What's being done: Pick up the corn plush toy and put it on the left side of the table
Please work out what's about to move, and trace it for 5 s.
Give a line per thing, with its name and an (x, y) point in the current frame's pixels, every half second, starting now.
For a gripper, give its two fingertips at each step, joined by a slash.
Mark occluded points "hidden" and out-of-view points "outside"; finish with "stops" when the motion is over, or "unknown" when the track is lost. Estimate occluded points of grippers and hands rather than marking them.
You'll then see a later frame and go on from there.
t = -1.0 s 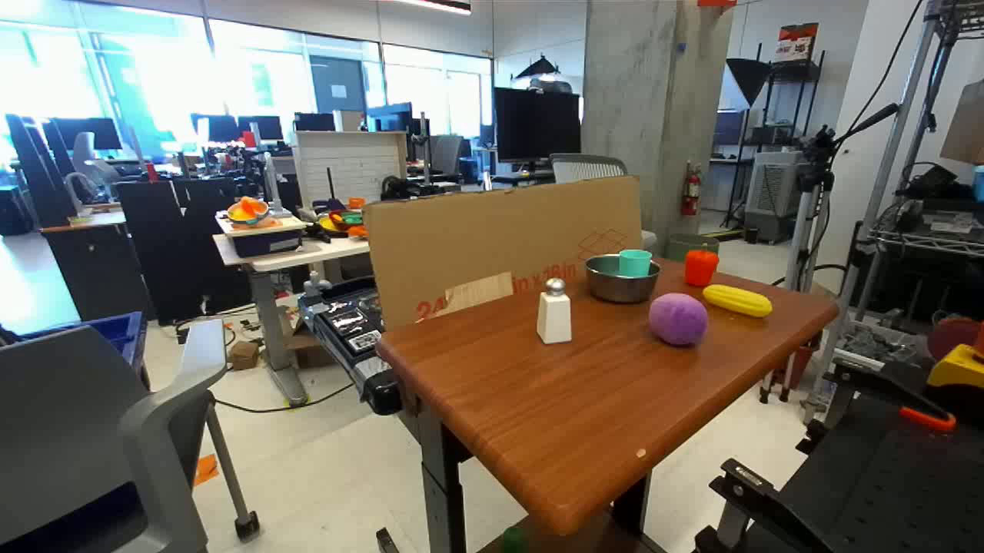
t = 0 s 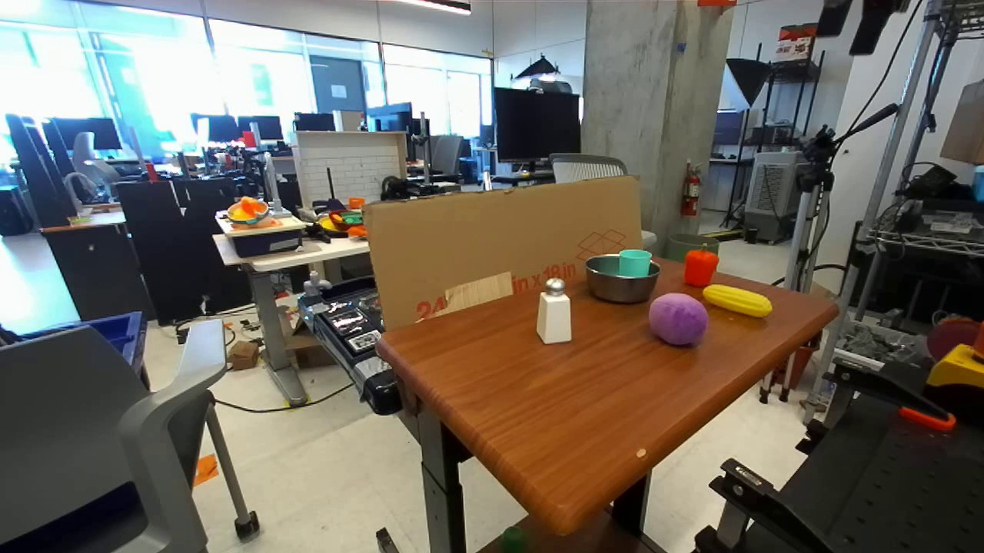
yellow corn plush toy: (738, 301) (738, 301) (738, 301) (738, 301) (738, 301) (738, 300) (731, 279) (685, 208) (663, 201) (693, 327) (680, 376)
gripper: (864, 50)/(833, 34) (821, 170)/(787, 171) (802, 226)/(768, 235) (799, 271)/(765, 285) (775, 290)/(741, 306) (747, 297)/(722, 308) (737, 289)/(724, 295) (688, 206)/(674, 206) (664, 209)/(653, 208) (691, 330)/(684, 337) (676, 377)/(671, 389)

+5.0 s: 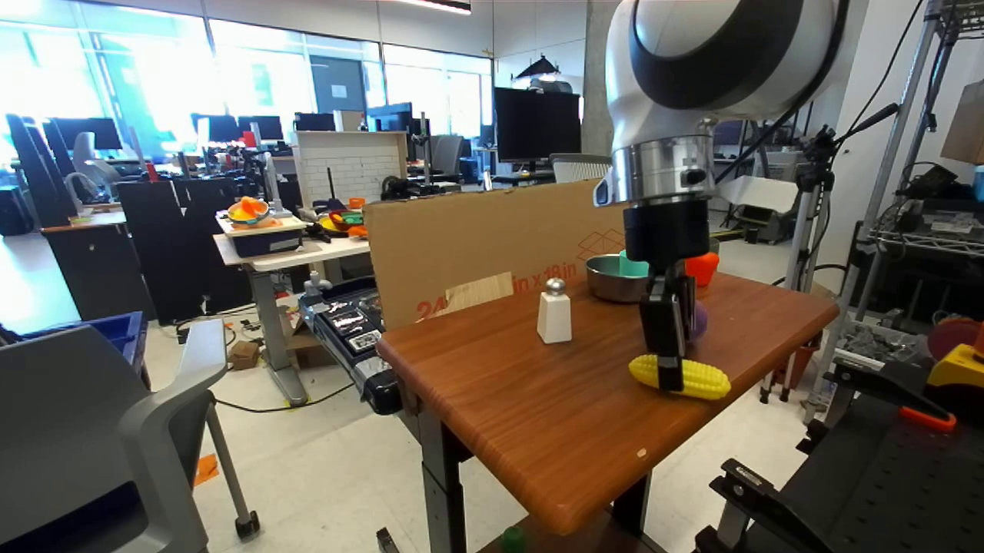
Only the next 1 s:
yellow corn plush toy: (680, 376) (661, 374) (655, 373)
gripper: (676, 377)/(671, 389) (652, 367)/(645, 382) (653, 313)/(631, 337)

